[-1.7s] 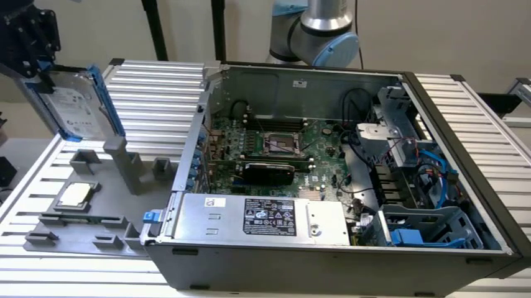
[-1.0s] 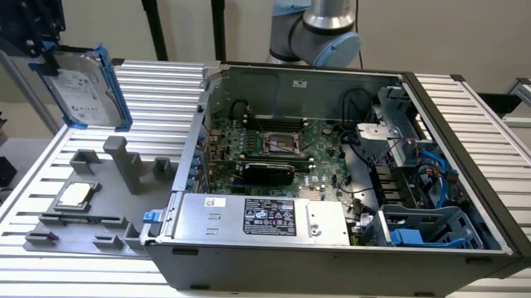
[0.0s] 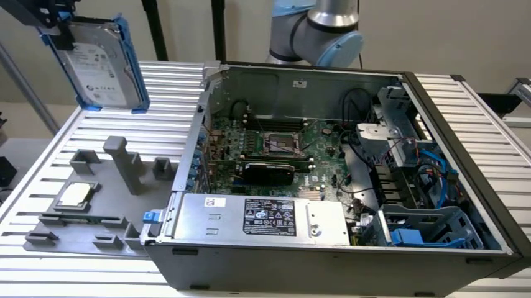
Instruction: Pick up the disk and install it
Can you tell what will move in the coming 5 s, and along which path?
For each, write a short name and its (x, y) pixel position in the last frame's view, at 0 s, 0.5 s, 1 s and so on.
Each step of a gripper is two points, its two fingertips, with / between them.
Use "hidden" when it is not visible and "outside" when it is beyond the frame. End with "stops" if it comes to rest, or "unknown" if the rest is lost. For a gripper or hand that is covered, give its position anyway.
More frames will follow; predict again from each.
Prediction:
hard disk in blue caddy: (100, 65) (110, 57) (122, 53) (134, 50) (148, 52) (162, 53) (179, 55) (197, 58) (214, 60) (232, 63) (251, 68)
gripper: (76, 43)/(76, 43) (87, 35)/(87, 35) (99, 28)/(99, 28) (112, 26)/(112, 26) (127, 26)/(127, 26) (144, 28)/(144, 28) (161, 30)/(161, 30) (178, 33)/(178, 33) (196, 36)/(196, 36) (214, 39)/(214, 39) (232, 43)/(232, 43)

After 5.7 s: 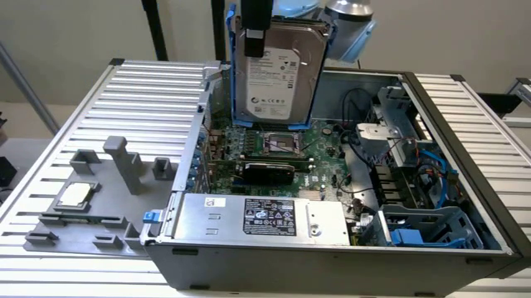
hard disk in blue caddy: (277, 74) (299, 79) (316, 83) (338, 88) (354, 94) (372, 101) (392, 109) (410, 118) (428, 127) (445, 136) (457, 141)
gripper: (258, 48)/(258, 48) (278, 52)/(278, 52) (297, 57)/(297, 57) (317, 62)/(317, 62) (336, 68)/(336, 68) (354, 75)/(354, 75) (372, 83)/(372, 83) (390, 91)/(390, 91) (410, 101)/(410, 101) (430, 110)/(430, 110) (456, 118)/(456, 118)

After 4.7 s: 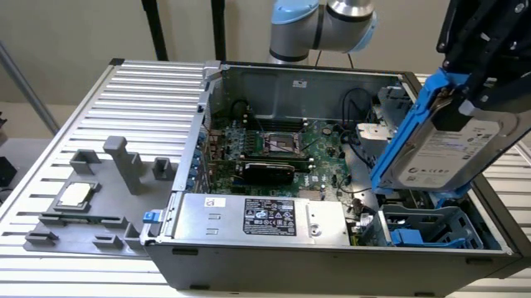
hard disk in blue caddy: (452, 139) (460, 142) (468, 145) (476, 148) (485, 151) (482, 154) (479, 157) (476, 160) (473, 163) (468, 169) (464, 173)
gripper: (440, 113)/(440, 113) (466, 121)/(466, 121) (487, 125)/(487, 125) (489, 125)/(489, 125) (489, 125)/(489, 125) (489, 125)/(489, 125) (487, 127)/(487, 127) (481, 134)/(481, 134) (475, 141)/(475, 141) (470, 147)/(470, 147) (467, 152)/(467, 152)

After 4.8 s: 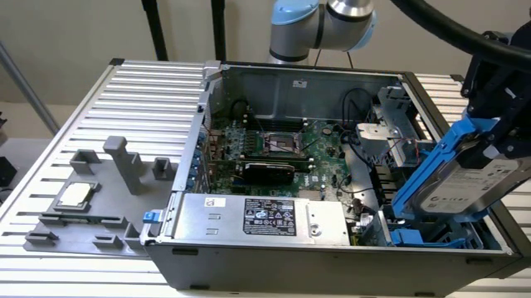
hard disk in blue caddy: (465, 172) (463, 175) (460, 178) (457, 181) (455, 184) (452, 188) (449, 191) (446, 195) (443, 199) (439, 204) (435, 209)
gripper: (468, 150)/(468, 150) (465, 154)/(465, 154) (461, 157)/(461, 157) (458, 160)/(458, 160) (456, 162)/(456, 162) (454, 165)/(454, 165) (450, 170)/(450, 170) (446, 175)/(446, 175) (441, 180)/(441, 180) (437, 184)/(437, 184) (433, 189)/(433, 189)

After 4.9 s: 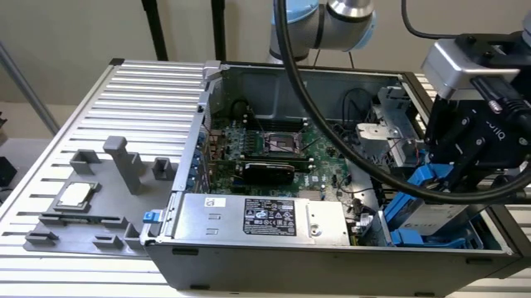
hard disk in blue caddy: (436, 208) (430, 215) (424, 223) (418, 230) (415, 234) stops
gripper: (434, 188)/(434, 188) (430, 192)/(430, 192) (426, 196)/(426, 196) (416, 164)/(447, 224) (417, 164)/(447, 224) (418, 164)/(449, 224) (418, 164)/(449, 224) (418, 164)/(449, 224) (428, 197)/(428, 197) (446, 190)/(446, 190) (473, 181)/(473, 181)

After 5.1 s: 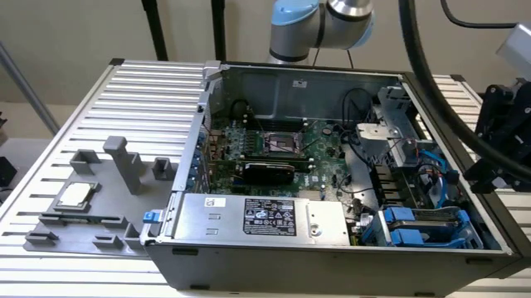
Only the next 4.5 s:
gripper: (477, 180)/(477, 180) (494, 180)/(494, 180) (491, 180)/(491, 180) (483, 181)/(483, 181) (478, 184)/(478, 184) (473, 187)/(473, 187) (466, 190)/(466, 190) (458, 192)/(458, 192) (449, 192)/(449, 192) (434, 158)/(465, 210)

